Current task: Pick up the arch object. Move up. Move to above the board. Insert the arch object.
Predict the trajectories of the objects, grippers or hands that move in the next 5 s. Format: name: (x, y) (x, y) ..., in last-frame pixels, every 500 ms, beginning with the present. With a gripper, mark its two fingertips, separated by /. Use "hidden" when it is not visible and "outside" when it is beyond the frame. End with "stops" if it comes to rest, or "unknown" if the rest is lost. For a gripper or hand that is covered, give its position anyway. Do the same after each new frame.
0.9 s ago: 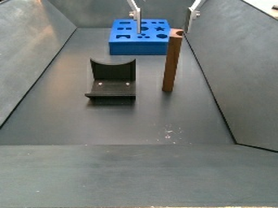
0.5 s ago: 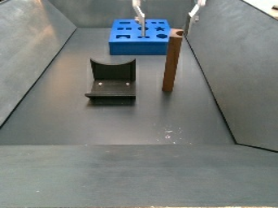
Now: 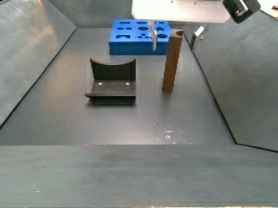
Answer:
brown arch-shaped peg: (172, 60) (175, 59) (176, 59) (176, 56) (179, 45) (185, 26) (191, 7) (190, 1) hidden hidden hidden
gripper: (156, 48)/(189, 49) (165, 49)/(180, 50) (166, 49)/(180, 49) (167, 49)/(182, 49) (170, 31)/(185, 32) (176, 12)/(193, 14) outside outside outside outside outside

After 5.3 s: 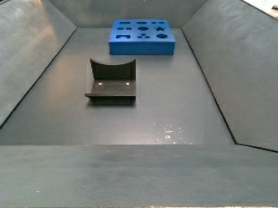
brown arch-shaped peg: hidden hidden (132, 0) (135, 0) (134, 0) (128, 0) (120, 1) (121, 5) (122, 7) (122, 9) (122, 12)
gripper: outside outside outside outside outside outside outside outside outside outside/(118, 0) (120, 0)/(119, 5)

